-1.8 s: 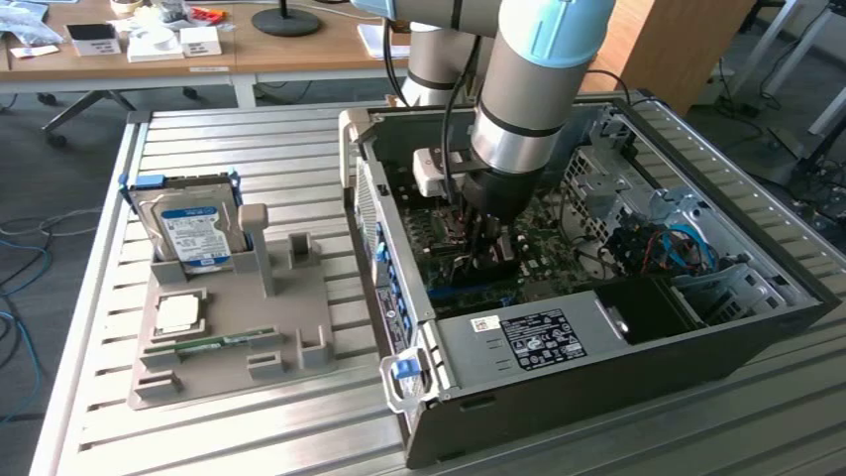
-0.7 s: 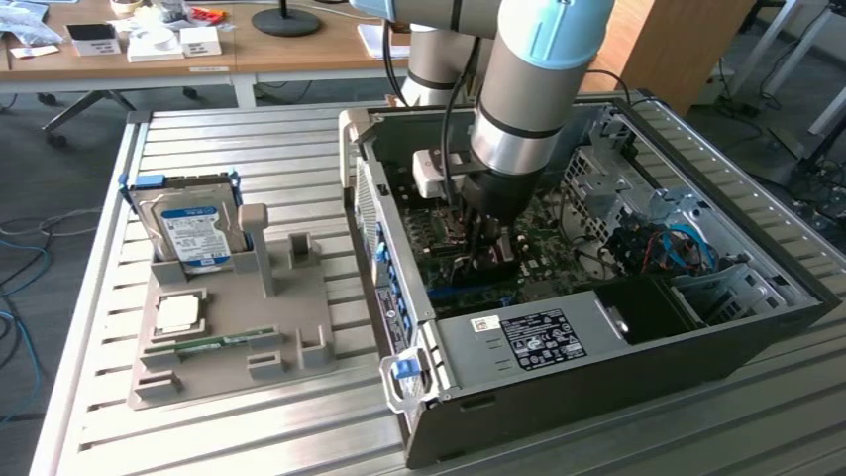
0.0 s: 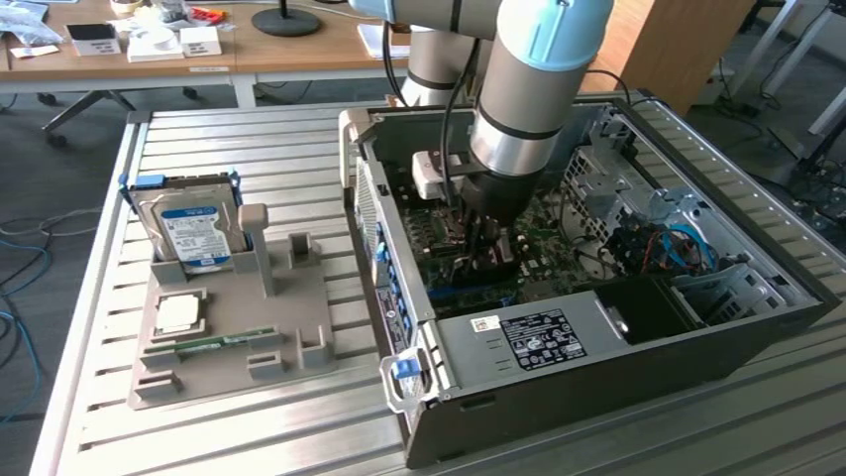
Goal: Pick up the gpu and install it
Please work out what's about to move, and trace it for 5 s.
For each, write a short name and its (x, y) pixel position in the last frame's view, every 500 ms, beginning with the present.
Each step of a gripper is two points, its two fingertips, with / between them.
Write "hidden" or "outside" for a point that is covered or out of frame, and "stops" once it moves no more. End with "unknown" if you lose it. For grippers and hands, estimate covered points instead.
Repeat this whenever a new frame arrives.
gripper: (469, 264)/(473, 275) (469, 264)/(473, 275) (468, 265)/(473, 276) (468, 265)/(472, 276) (467, 265)/(472, 277) (466, 258)/(475, 283) (466, 256)/(476, 283) (467, 249)/(478, 276) (470, 237)/(481, 265) (473, 226)/(484, 254) (474, 221)/(486, 249)

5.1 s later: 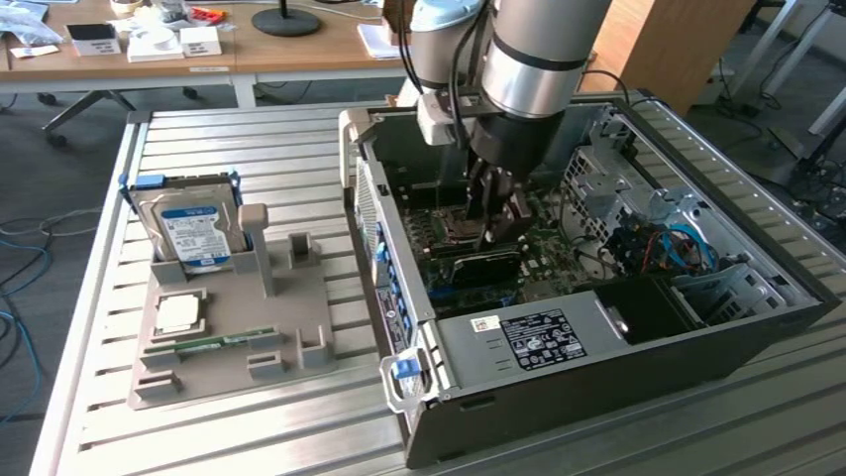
gripper: (474, 221)/(486, 249) (476, 215)/(487, 243) (476, 212)/(488, 240) (476, 212)/(488, 240) (476, 212)/(488, 240) (477, 215)/(487, 238) (480, 222)/(484, 232) (482, 227)/(482, 227) (482, 227)/(482, 227) (481, 230)/(481, 230) (480, 233)/(480, 234)

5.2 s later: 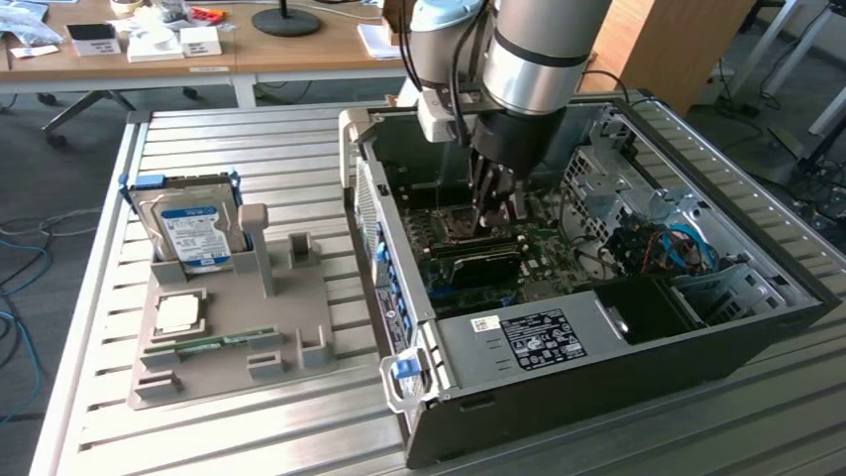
gripper: (480, 234)/(480, 234) (483, 234)/(483, 234) (482, 239)/(482, 239) (482, 240)/(482, 241) (483, 243)/(483, 243) (482, 247)/(482, 248) (482, 247)/(482, 248) (480, 249)/(480, 249) stops

